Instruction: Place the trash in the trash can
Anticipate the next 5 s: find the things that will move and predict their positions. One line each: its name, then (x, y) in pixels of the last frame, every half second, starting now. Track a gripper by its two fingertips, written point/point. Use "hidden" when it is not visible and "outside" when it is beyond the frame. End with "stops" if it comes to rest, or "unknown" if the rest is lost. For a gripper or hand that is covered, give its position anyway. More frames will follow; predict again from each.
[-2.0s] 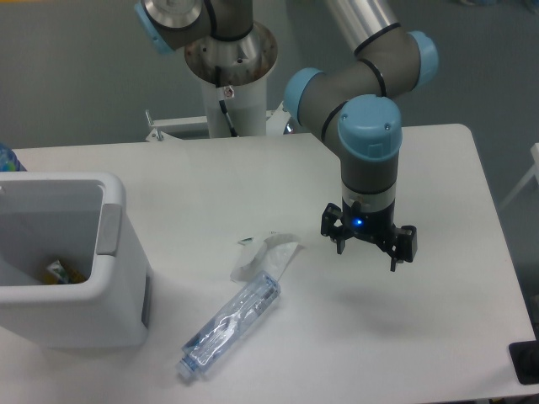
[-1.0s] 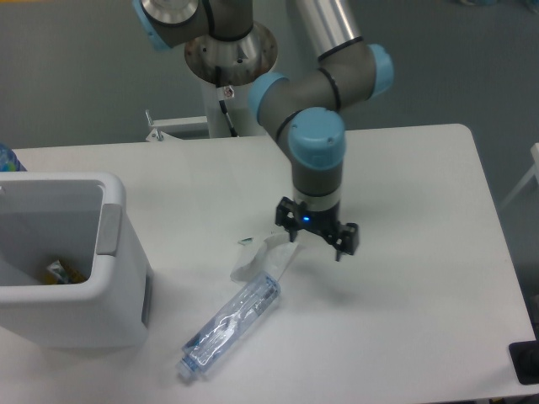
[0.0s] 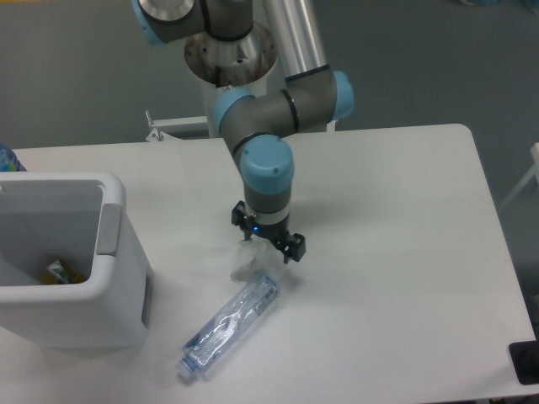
crumpled white wrapper: (265, 257) (266, 259) (264, 242) (253, 215) (179, 179) (91, 180) (71, 264) (80, 265) stops
gripper: (287, 259)/(252, 238) (254, 251)/(254, 251) (251, 225)/(251, 225) (239, 196)/(239, 196) (189, 155)/(189, 155) (70, 166)/(70, 166) (86, 207)/(32, 168) (165, 245)/(107, 214) (273, 316)/(215, 292) (278, 334)/(228, 310) (255, 336)/(211, 309)

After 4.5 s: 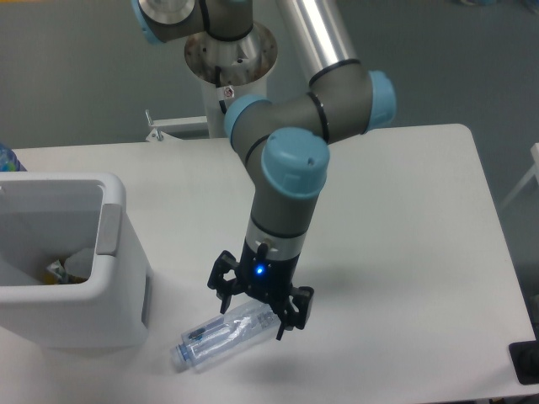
clear plastic bottle: (235, 329) (235, 329) (235, 329) (235, 329) (235, 329) (236, 325) (254, 321) (271, 323) (200, 291) (104, 248) (38, 214)
gripper: (278, 334)/(228, 310) (255, 336)/(211, 309) (241, 347)/(201, 317) (213, 355)/(180, 322) (217, 362)/(185, 329) (220, 356)/(200, 335) (233, 353)/(218, 340) (274, 354)/(254, 340) (232, 341)/(207, 324) (121, 282)/(93, 258) outside

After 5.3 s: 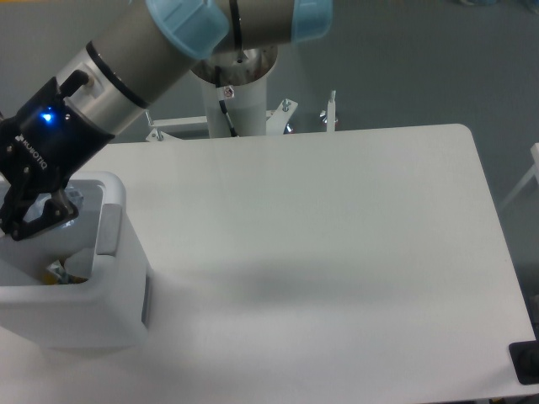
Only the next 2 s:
clear plastic bottle: (28, 214) (55, 257) (57, 262) (59, 268) (61, 273)
gripper: outside (10, 256)/outside (138, 276)/(77, 224) (330, 288)/(273, 265) (401, 274)/(350, 255)

